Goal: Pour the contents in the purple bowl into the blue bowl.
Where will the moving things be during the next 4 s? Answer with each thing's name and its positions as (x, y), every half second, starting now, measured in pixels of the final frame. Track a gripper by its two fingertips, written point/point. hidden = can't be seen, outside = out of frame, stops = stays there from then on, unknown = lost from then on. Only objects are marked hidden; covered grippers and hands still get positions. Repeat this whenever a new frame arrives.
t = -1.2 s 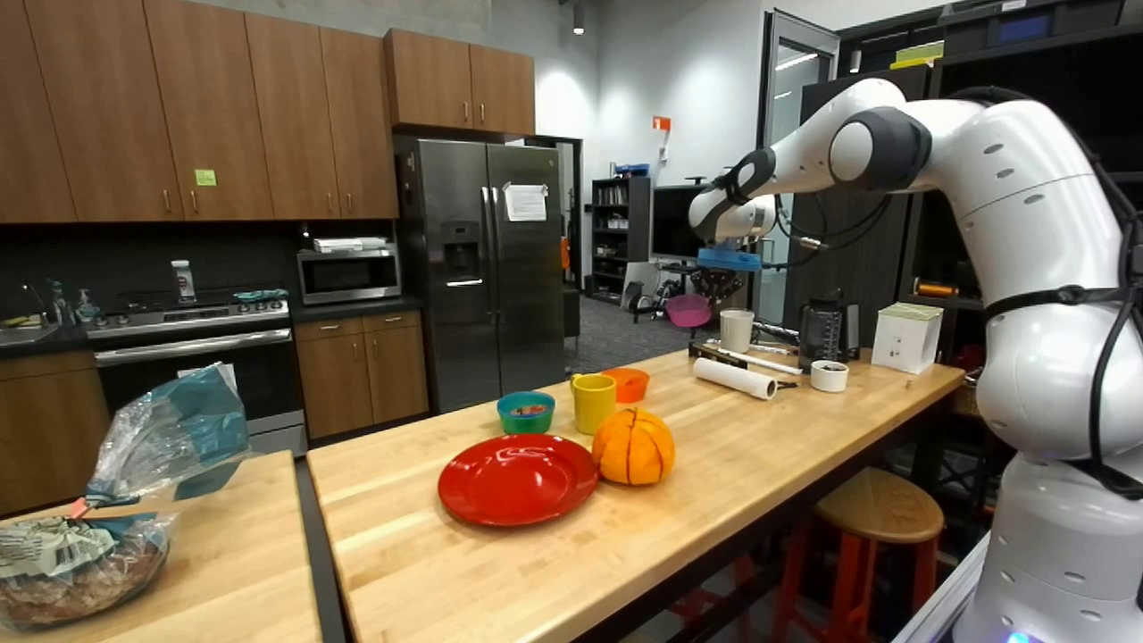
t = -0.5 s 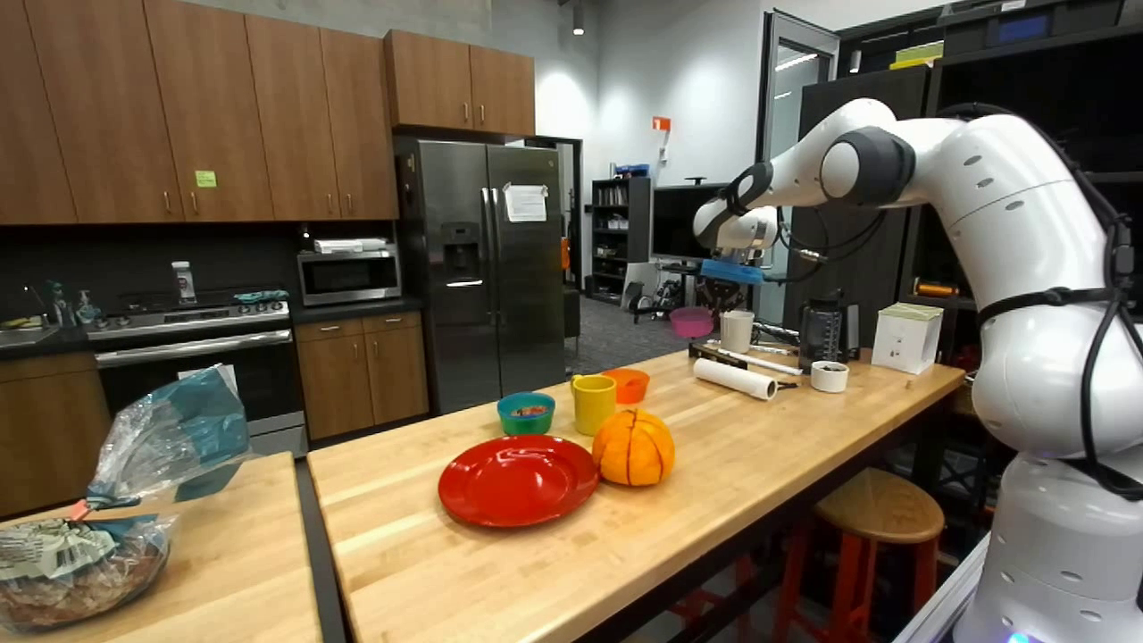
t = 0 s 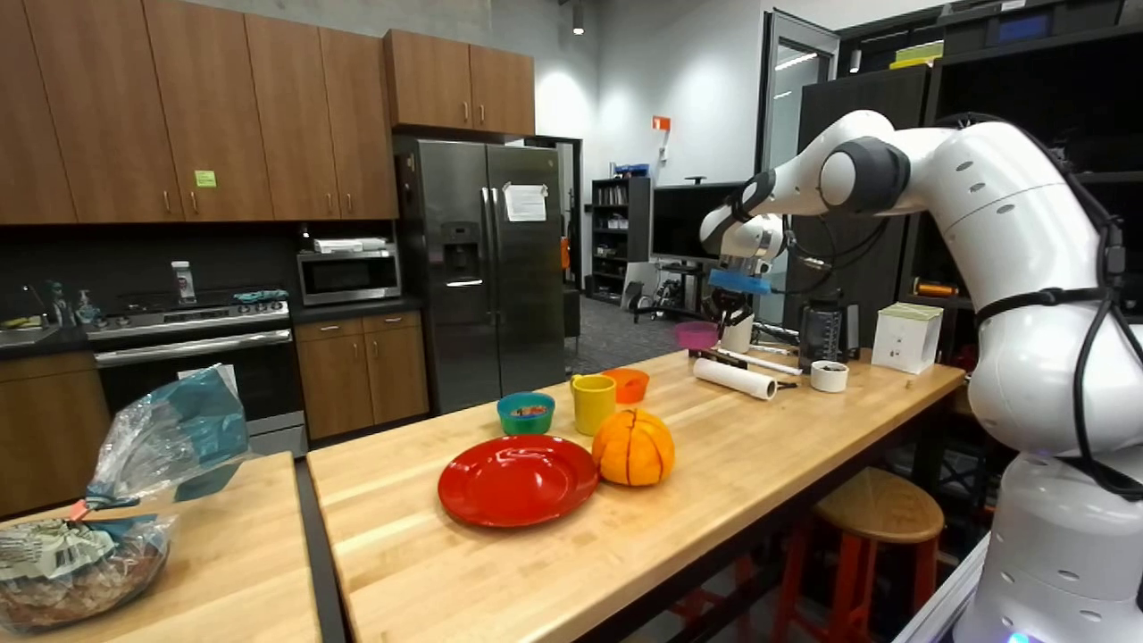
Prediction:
purple bowl: (697, 334) (692, 349) (693, 365) (692, 377) stops
gripper: (720, 337)/(719, 337) (714, 352)/(712, 352) (715, 367)/(713, 367) (715, 379)/(713, 379) (716, 381)/(706, 379) (723, 371)/(696, 367) (724, 352)/(691, 351) (712, 338)/(681, 339) (710, 331)/(681, 335)

